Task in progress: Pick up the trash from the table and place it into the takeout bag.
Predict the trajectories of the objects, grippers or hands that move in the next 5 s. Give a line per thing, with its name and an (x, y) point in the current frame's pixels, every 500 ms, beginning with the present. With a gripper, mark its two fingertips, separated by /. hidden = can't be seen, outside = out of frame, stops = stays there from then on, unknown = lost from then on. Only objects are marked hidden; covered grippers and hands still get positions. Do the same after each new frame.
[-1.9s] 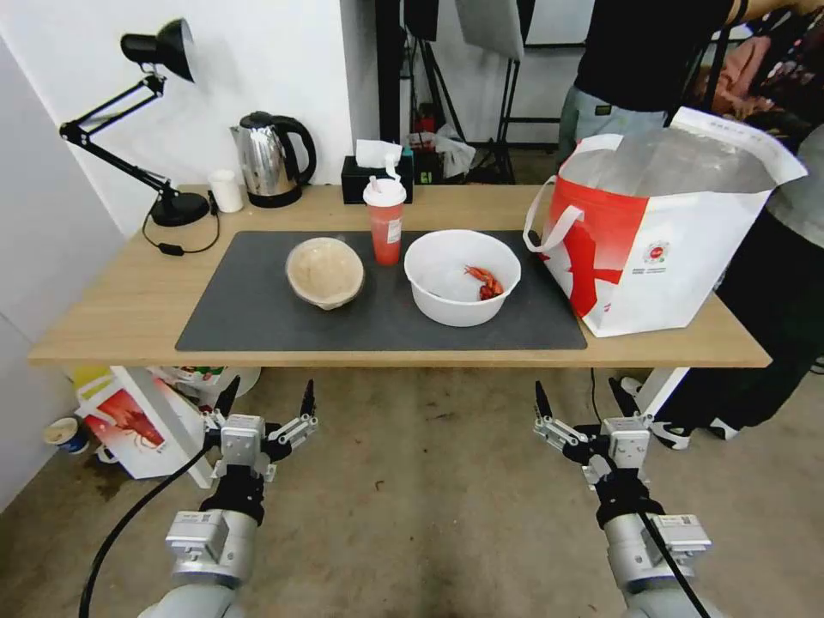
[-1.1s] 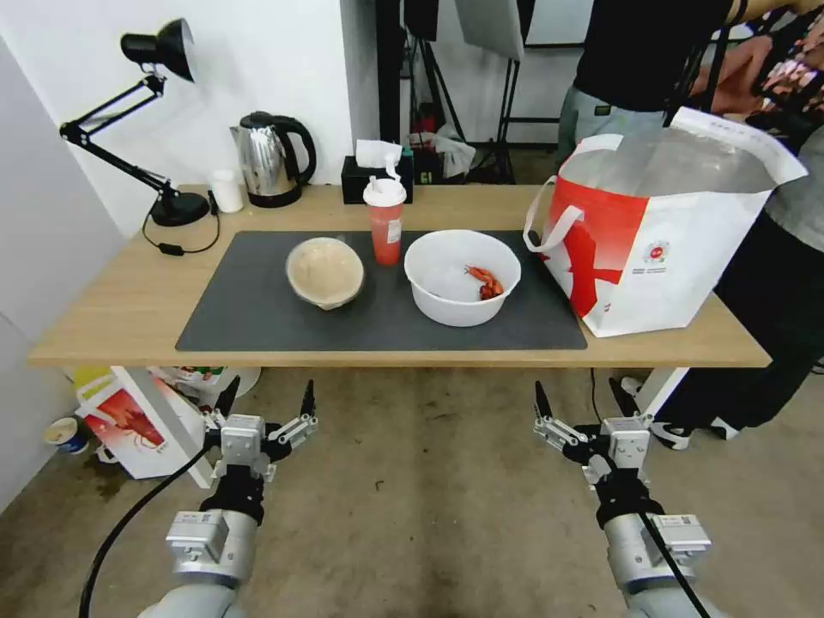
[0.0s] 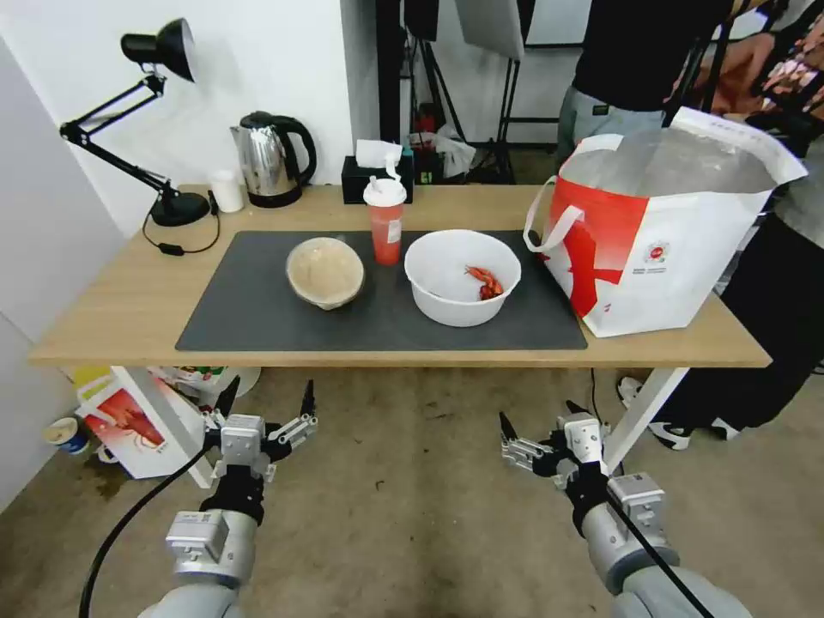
right gripper: (501, 412)/(568, 400) (511, 402)/(582, 385) (498, 389)/(568, 370) (501, 355)/(571, 331) (503, 322)/(574, 292) (486, 279)/(547, 237) (466, 247)/(515, 196) (440, 267)/(472, 216) (440, 300)/(458, 245) stops

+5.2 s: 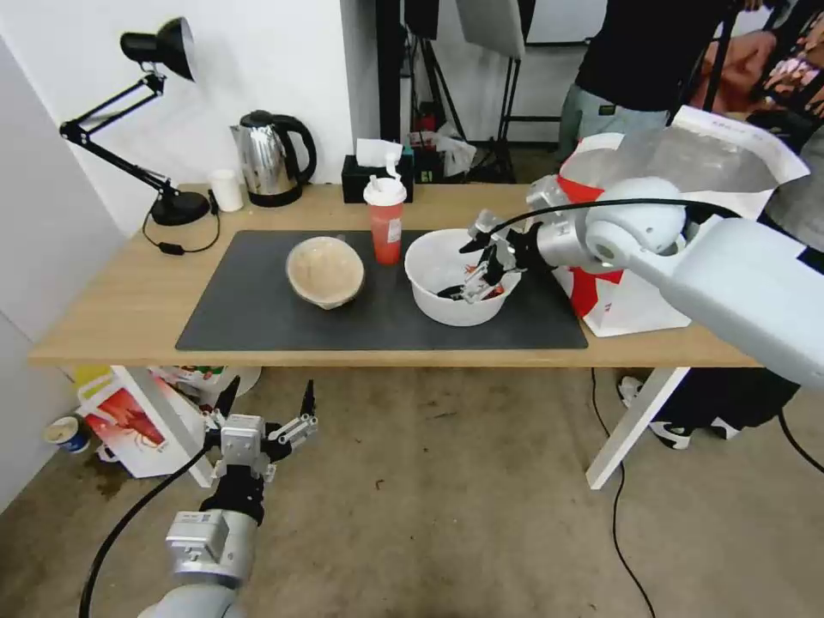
white plastic bowl with crayfish scraps: (462, 277) (462, 277) (462, 277) (462, 277) (462, 277) (462, 277) (464, 276) (474, 271) (483, 267) (487, 259) (477, 244)
right gripper: (436, 295)/(460, 251) (439, 307)/(460, 264) (441, 316)/(462, 274) (443, 320)/(463, 279) (445, 323)/(465, 283) (447, 321)/(467, 285) (450, 321)/(467, 291) (453, 313)/(467, 289) (455, 305)/(466, 287) (453, 294)/(462, 280) (440, 277)/(449, 264)

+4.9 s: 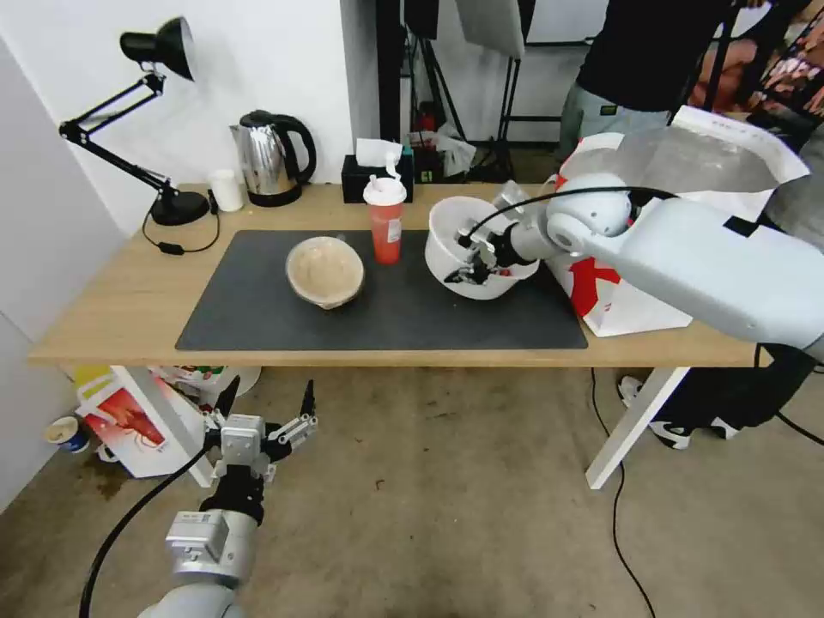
white plastic bowl with crayfish scraps: (482, 248) (462, 222) (446, 182) (440, 130) (433, 118) (437, 110) (492, 99) (557, 88) (623, 77) (630, 97) (636, 117)
right gripper: (444, 281)/(453, 268) (424, 256)/(433, 243) (408, 219)/(417, 205) (399, 169)/(408, 154) (389, 155)/(399, 141) (393, 145)/(402, 131) (443, 133)/(453, 119) (504, 121)/(516, 106) (565, 108)/(578, 94) (572, 127)/(585, 113) (580, 145)/(592, 133)

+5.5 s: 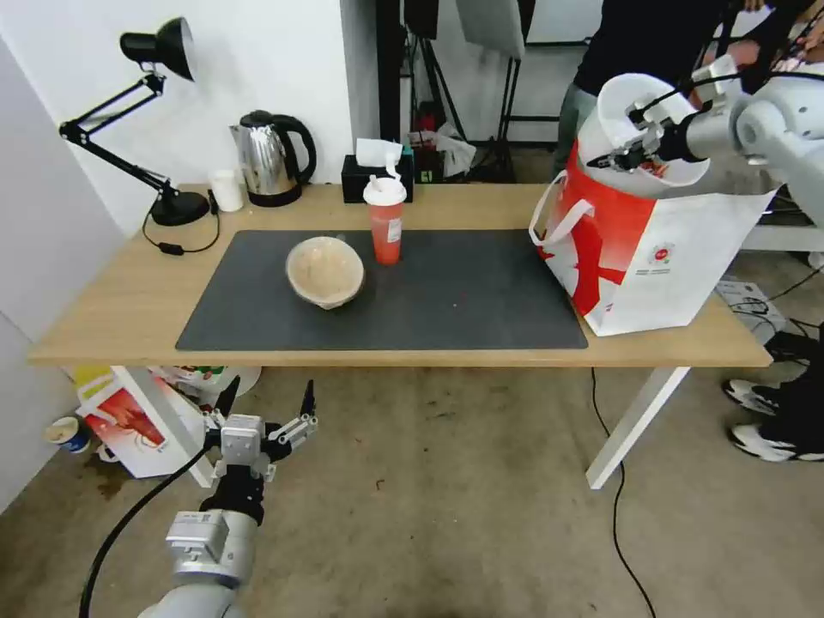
white plastic bowl with crayfish scraps: (642, 136) (637, 142) (619, 159) (603, 176) (605, 173) (605, 174) (605, 195) (605, 203) stops
right gripper: (587, 164)/(599, 152) (584, 165)/(598, 146) (571, 160)/(595, 123) (560, 151)/(595, 102) (559, 143)/(599, 92) (571, 157)/(607, 104) (588, 166)/(620, 111) (593, 143)/(627, 84) (589, 85)/(640, 30) (563, 34)/(631, 2) (528, 44)/(597, 29)

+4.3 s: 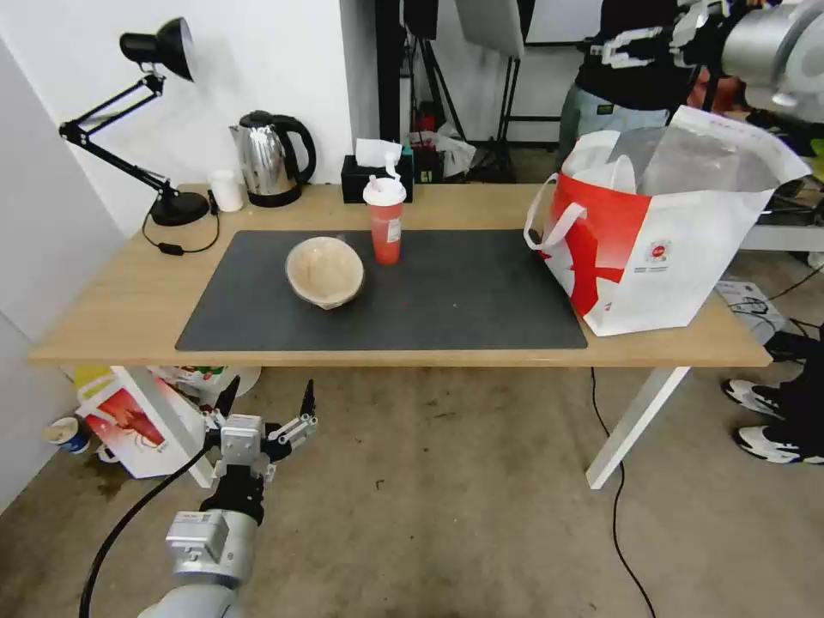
right gripper: (575, 46)/(641, 3) (543, 15)/(615, 0) (504, 86)/(569, 72) (464, 156)/(523, 143) (433, 222)/(488, 210) (433, 268)/(493, 254) (464, 296)/(536, 283) (498, 321)/(579, 309) (513, 342)/(592, 330) (528, 356)/(607, 349) (538, 370)/(618, 371)

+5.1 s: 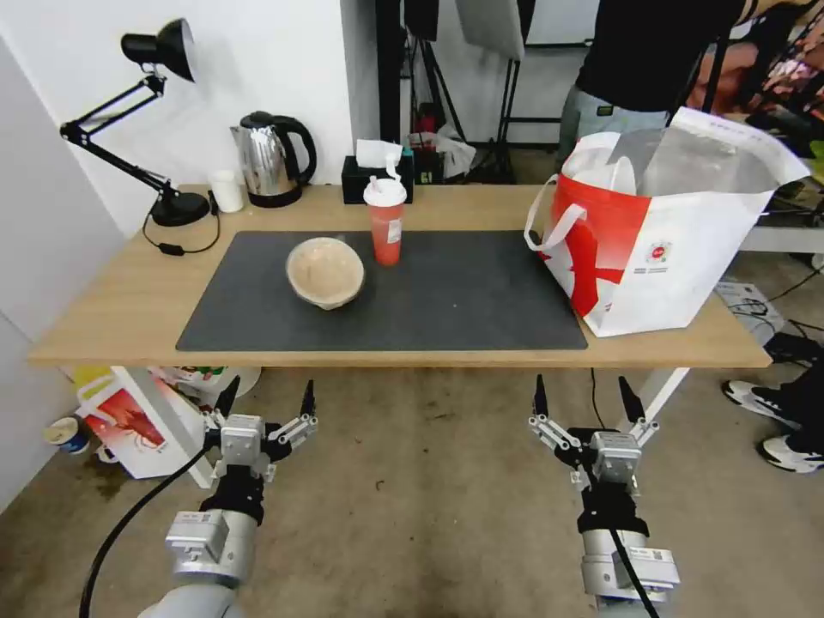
right gripper: (539, 373)/(621, 376) (537, 382)/(617, 386) (541, 347)/(626, 348) (525, 299)/(613, 290) (485, 258)/(563, 238) (435, 239)/(488, 223) (410, 235)/(459, 219) (391, 231)/(438, 216) (399, 226)/(445, 212) (404, 221)/(450, 210) (403, 219)/(445, 211)

